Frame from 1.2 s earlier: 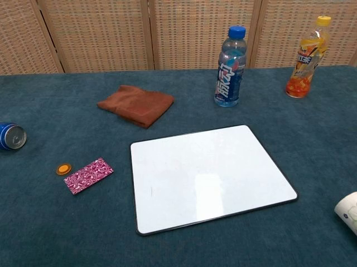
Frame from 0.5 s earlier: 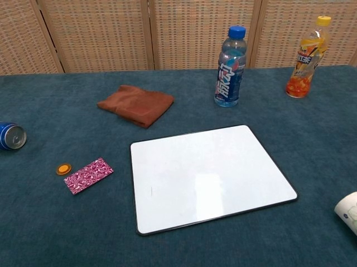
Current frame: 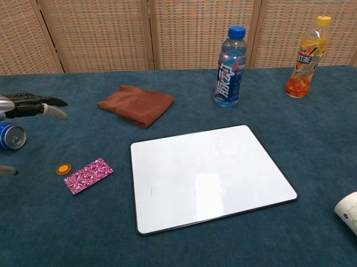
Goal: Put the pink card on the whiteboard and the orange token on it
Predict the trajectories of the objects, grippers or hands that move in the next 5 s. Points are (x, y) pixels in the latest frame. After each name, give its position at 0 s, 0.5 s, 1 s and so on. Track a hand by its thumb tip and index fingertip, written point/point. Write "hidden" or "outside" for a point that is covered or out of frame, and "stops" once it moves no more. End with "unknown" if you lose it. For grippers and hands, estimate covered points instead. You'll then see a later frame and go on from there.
pink patterned card: (89, 176) (89, 176) (89, 176) (89, 176) (89, 176) (87, 177) (82, 176) (76, 171) (92, 155) (129, 142) (184, 150)
five-fingered robot hand: (17, 172)/(66, 118) (47, 182)/(94, 136) (64, 189)/(107, 145) (67, 196)/(109, 156) (69, 197)/(110, 157) (68, 197)/(104, 161) (62, 194)/(98, 159) (60, 181)/(80, 156) (77, 161)/(87, 141) (113, 149)/(123, 127) (165, 165)/(193, 130)

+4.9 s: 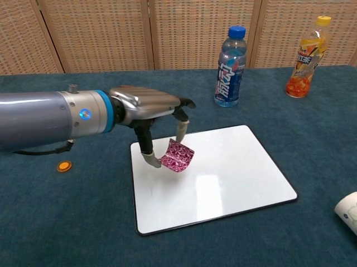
pink patterned card: (178, 156) (196, 152) (199, 157) stops
round orange token: (64, 166) (64, 166) (64, 166) (64, 166) (64, 166) (64, 166) (64, 168) (80, 148) (130, 130) (177, 140) (191, 151)
five-fingered robot hand: (160, 165)/(178, 141) (157, 159)/(196, 107) (118, 159)/(151, 118) (69, 167)/(88, 147) (53, 173)/(70, 156) (54, 174)/(70, 159) (57, 175)/(68, 161) (74, 155)/(84, 141) (125, 137)/(134, 124) (172, 146)/(183, 129) (186, 156)/(204, 127)

